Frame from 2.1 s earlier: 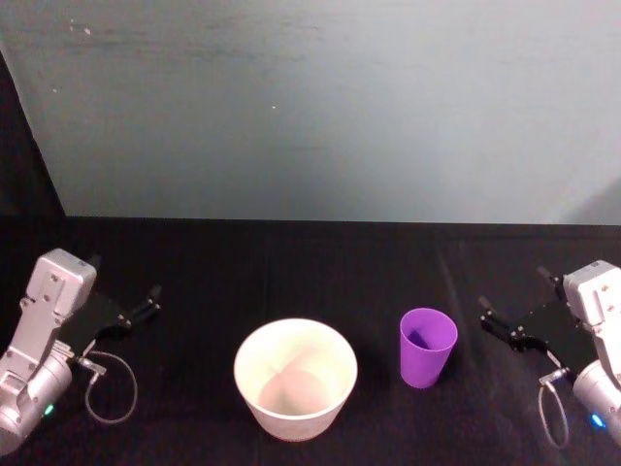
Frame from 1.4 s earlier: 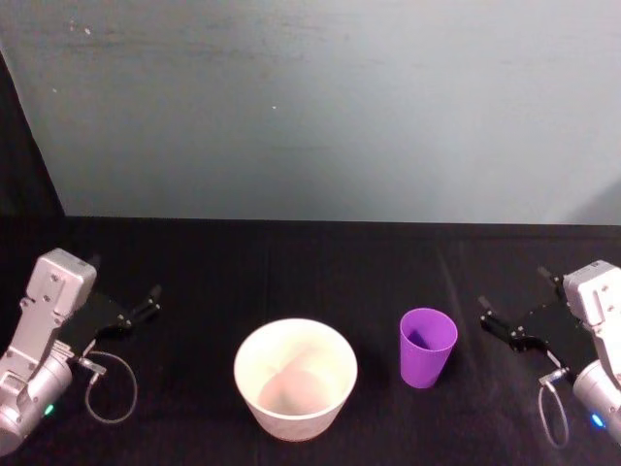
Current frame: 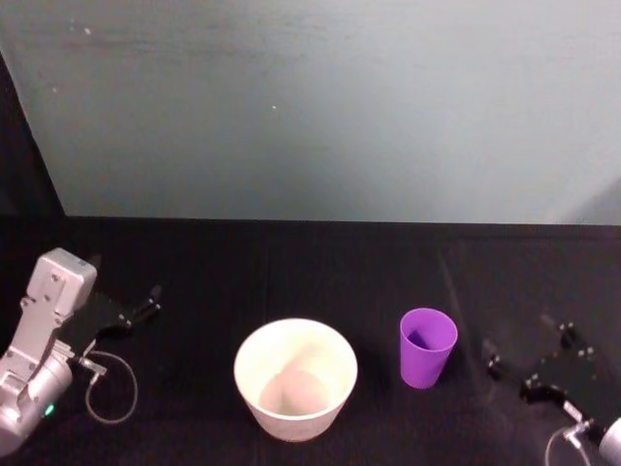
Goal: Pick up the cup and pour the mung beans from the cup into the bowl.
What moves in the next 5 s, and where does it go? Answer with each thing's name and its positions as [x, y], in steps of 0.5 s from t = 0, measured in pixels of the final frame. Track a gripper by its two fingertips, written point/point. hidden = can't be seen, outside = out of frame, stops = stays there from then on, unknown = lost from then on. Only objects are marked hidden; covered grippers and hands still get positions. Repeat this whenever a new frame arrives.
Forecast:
purple plastic cup: [427, 348] [427, 348] [426, 347] [426, 347] [425, 346] [424, 344] [423, 343] [424, 343] [424, 343] [437, 306] [453, 261]
robot's right gripper: [488, 351]/[543, 325] [437, 380]/[487, 348] [409, 369]/[456, 337] [398, 354]/[444, 325] [395, 347]/[440, 319] [394, 344]/[440, 316] [393, 341]/[439, 313] [397, 338]/[434, 315] [399, 337]/[432, 316] [401, 318]/[436, 294] [423, 255]/[462, 231]

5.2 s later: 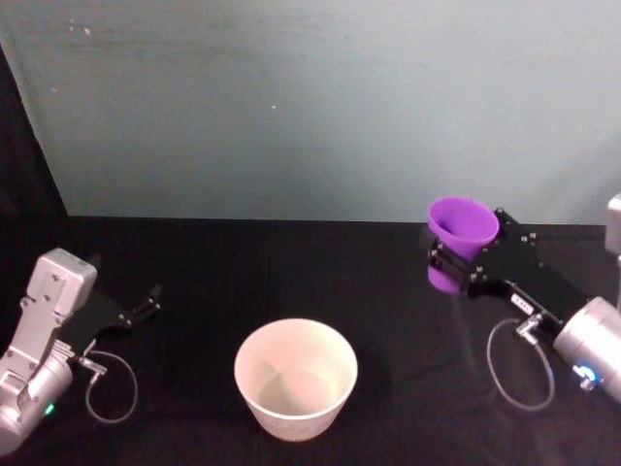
purple plastic cup: [459, 243] [463, 226] stops
robot's right gripper: [428, 236]/[468, 210] [431, 217]/[471, 191] stops

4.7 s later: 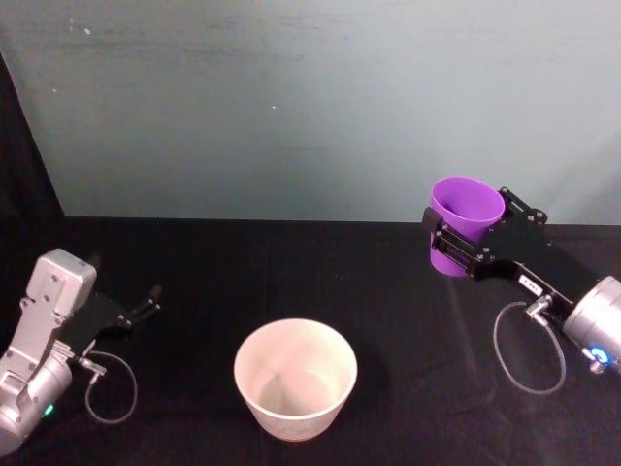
purple plastic cup: [463, 224] [463, 224] [463, 224] [463, 224] [463, 224] [463, 224] [463, 224] [459, 225] [438, 237] [406, 262] [384, 285]
robot's right gripper: [431, 218]/[471, 192] [431, 218]/[471, 192] [431, 218]/[471, 192] [431, 218]/[471, 192] [431, 218]/[471, 192] [431, 218]/[471, 192] [431, 218]/[471, 192] [431, 218]/[471, 192] [411, 239]/[449, 206] [375, 285]/[400, 239] [357, 310]/[368, 260]

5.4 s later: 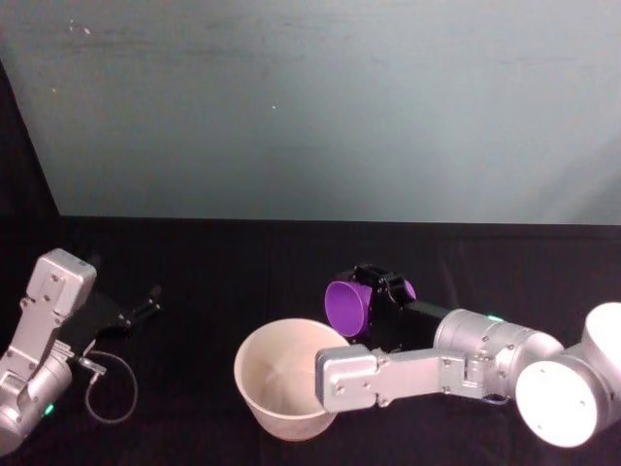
purple plastic cup: [367, 304] [365, 302] [361, 299] [358, 299] [352, 299] [352, 295] [366, 286] [399, 262] [418, 265] [438, 267] [437, 288]
green mung beans: hidden [344, 320] [328, 341] [308, 369] [295, 390] stops
robot's right gripper: [348, 328]/[347, 279] [351, 327]/[339, 283] [348, 324]/[331, 283] [348, 324]/[327, 286] [344, 323]/[317, 292] [349, 315]/[316, 292] [351, 311]/[330, 276] [390, 270]/[418, 223] [413, 274]/[450, 244] [414, 273]/[451, 242] [415, 286]/[451, 259]

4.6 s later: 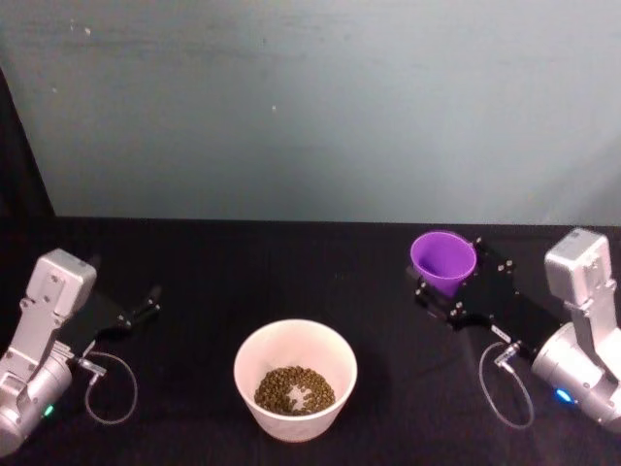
purple plastic cup: [441, 268] [435, 293] [421, 314] [409, 325] [408, 325] [408, 330] stops
robot's right gripper: [413, 274]/[450, 244] [415, 289]/[450, 263] [391, 312]/[422, 290] [381, 321]/[413, 298] [382, 322]/[413, 299] [377, 327]/[420, 296] [377, 318]/[422, 285] [433, 290]/[489, 270] [501, 292]/[568, 283] stops

